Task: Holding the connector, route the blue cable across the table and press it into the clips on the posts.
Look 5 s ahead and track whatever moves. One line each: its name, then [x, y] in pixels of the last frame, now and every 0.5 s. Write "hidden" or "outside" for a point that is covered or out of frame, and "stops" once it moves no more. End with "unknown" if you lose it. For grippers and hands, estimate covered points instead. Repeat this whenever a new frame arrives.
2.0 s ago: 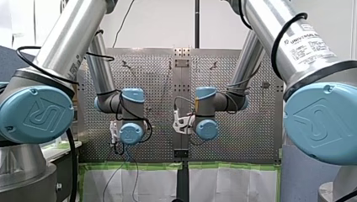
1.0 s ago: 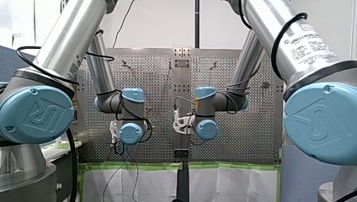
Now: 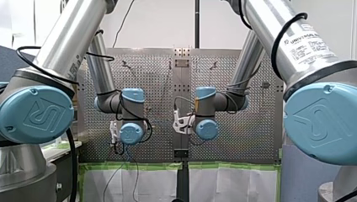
blue cable with connector: [128, 162] [128, 162] [128, 162] [128, 161] [128, 159] [129, 155] [127, 149] [125, 146] [123, 142] [120, 140] [117, 139]
robot's left gripper: [145, 122] [145, 122] [145, 122] [138, 121] [138, 109] [135, 106] [127, 93] [122, 74] [121, 74] [118, 67] [114, 65]
robot's right gripper: [191, 120] [191, 120] [191, 120] [189, 130] [191, 139] [181, 118] [171, 88] [165, 81] [159, 72] [156, 70] [152, 74]

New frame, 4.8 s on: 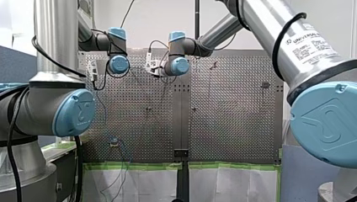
robot's left gripper: [113, 66] [113, 65] [114, 66] [113, 64] [110, 67] [113, 67] [113, 70] [114, 70] [116, 73] [123, 63] [130, 61]
robot's right gripper: [154, 73] [148, 70] [148, 54] [147, 56] [149, 62] [153, 63] [154, 65] [155, 67] stops

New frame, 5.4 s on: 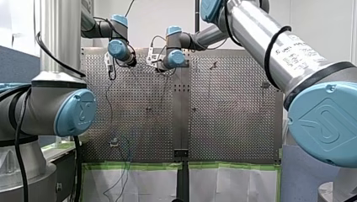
blue cable with connector: [119, 134] [119, 134] [119, 133] [118, 133] [118, 133] [118, 134] [119, 134] [121, 137] [123, 139] [125, 139] [125, 138]
robot's left gripper: [135, 60] [137, 65] [135, 67] [134, 67] [132, 67] [130, 69] [130, 72] [131, 88] [132, 103] [137, 113] [138, 108]
robot's right gripper: [158, 68] [159, 69] [159, 69] [159, 69] [158, 69] [157, 69] [157, 75] [158, 87] [159, 98] [163, 108] [163, 105]

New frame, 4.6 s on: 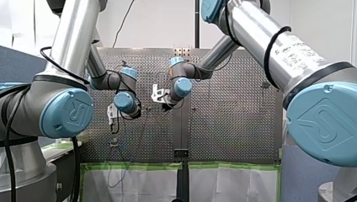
blue cable with connector: [126, 138] [125, 137] [125, 136] [126, 135] [127, 135] [127, 134] [128, 133] [129, 131] [129, 129] stops
robot's left gripper: [138, 112] [138, 108] [140, 110] [139, 109] [136, 104] [135, 106] [137, 109] [141, 103] [154, 103] [161, 106] [161, 110]
robot's right gripper: [164, 107] [164, 105] [165, 108] [168, 109] [173, 105] [175, 105] [176, 108] [176, 109] [180, 109] stops

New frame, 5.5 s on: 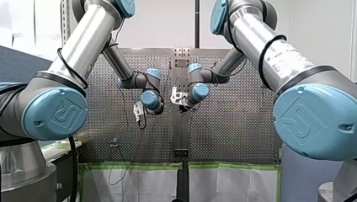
blue cable with connector: [131, 128] [131, 128] [131, 124] [131, 117] [131, 107] [134, 102] [135, 102] stops
robot's left gripper: [160, 108] [161, 108] [160, 103] [159, 88] [158, 74] [159, 58] [161, 66] [161, 68] [158, 65] [159, 67] [161, 68]
robot's right gripper: [181, 109] [180, 108] [181, 104] [182, 85] [185, 66] [189, 51] [189, 59] [192, 64] [198, 64] [201, 65] [201, 65]

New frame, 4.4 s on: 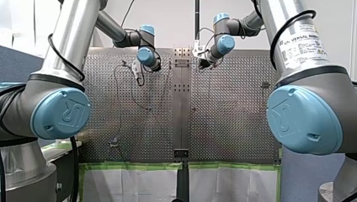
robot's left gripper: [158, 66] [161, 69] [163, 64] [168, 55] [183, 55] [183, 61] [185, 63] [186, 64] [183, 59] [185, 58] [187, 62]

